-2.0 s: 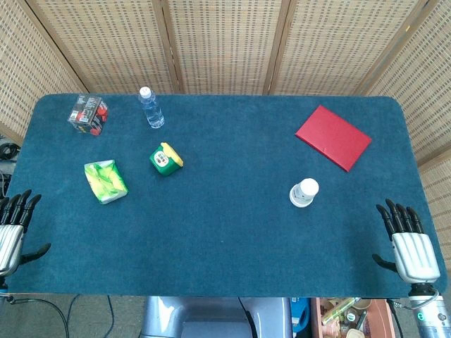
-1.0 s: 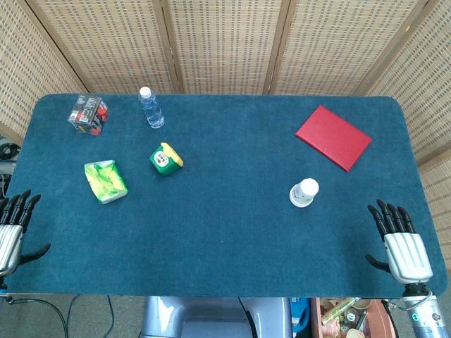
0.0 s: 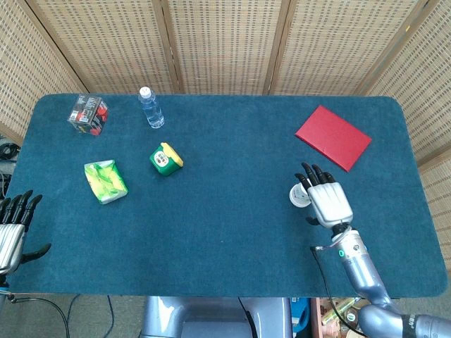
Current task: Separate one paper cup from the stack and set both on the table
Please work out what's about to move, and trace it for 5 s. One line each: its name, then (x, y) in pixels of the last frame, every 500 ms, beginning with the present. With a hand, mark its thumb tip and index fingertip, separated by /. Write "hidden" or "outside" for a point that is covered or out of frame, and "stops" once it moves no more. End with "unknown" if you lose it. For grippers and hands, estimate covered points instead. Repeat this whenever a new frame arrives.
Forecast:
white paper cup: (304, 192) (304, 192) (304, 192) (304, 192) (300, 194) (277, 188) (250, 183) (231, 177) stops
white paper cup: (304, 194) (304, 194) (304, 194) (304, 194) (299, 195) (275, 189) (248, 183) (227, 177) stops
left robot hand: (51, 244)/(42, 195) (54, 244)/(45, 196) (54, 244)/(47, 196) (56, 244)/(49, 196) (56, 244)/(49, 196) (56, 244)/(49, 196) (59, 244)/(52, 196) (68, 241)/(58, 194) (98, 228)/(85, 183) (140, 209)/(131, 173) (164, 201)/(160, 175)
right robot hand: (307, 218)/(296, 175) (310, 211)/(302, 168) (308, 211)/(301, 172) (307, 209)/(300, 176) (300, 206)/(297, 184) (277, 201)/(278, 177) (248, 195)/(250, 171) (227, 190)/(230, 164) stops

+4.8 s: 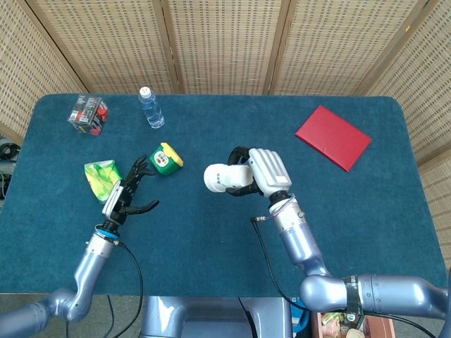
white paper cup: (230, 177) (226, 176) (224, 176) (226, 176) (228, 177) (230, 178) (231, 179) (233, 178) (238, 177) (249, 173) (281, 177)
white paper cup: (226, 177) (222, 177) (221, 177) (223, 177) (224, 178) (226, 179) (227, 179) (226, 179) (218, 177) (192, 187) (167, 192)
left robot hand: (159, 201)/(154, 173) (171, 201)/(168, 177) (183, 198)/(179, 180) (192, 194)/(190, 182) (202, 193)/(199, 182) (208, 192)/(205, 180) (212, 191)/(207, 177) (213, 191)/(206, 177) (206, 190)/(199, 175) (194, 189)/(188, 183) (175, 195)/(171, 190)
right robot hand: (226, 189)/(229, 165) (222, 189)/(225, 164) (220, 188)/(223, 163) (223, 189)/(226, 164) (224, 190)/(227, 165) (226, 190)/(228, 165) (227, 191)/(230, 166) (230, 190)/(233, 166) (235, 189)/(238, 164) (246, 185)/(250, 160) (279, 189)/(282, 165)

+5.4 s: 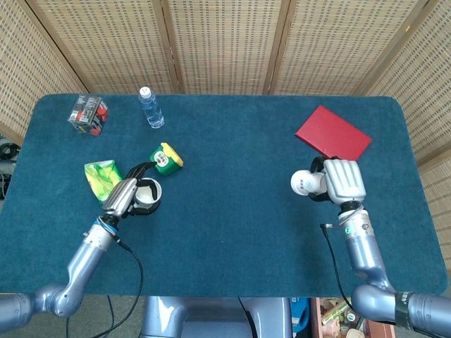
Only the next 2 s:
white paper cup: (310, 183) (335, 195) (333, 204) stops
white paper cup: (148, 195) (125, 208) (119, 218) (110, 222) (99, 224)
left robot hand: (159, 201)/(155, 196) (136, 215)/(132, 212) (128, 224)/(127, 193) (108, 236)/(105, 193) (83, 249)/(78, 200)
right robot hand: (309, 195)/(312, 171) (334, 207)/(337, 184) (342, 215)/(342, 182) (349, 223)/(350, 184) (357, 232)/(360, 189)

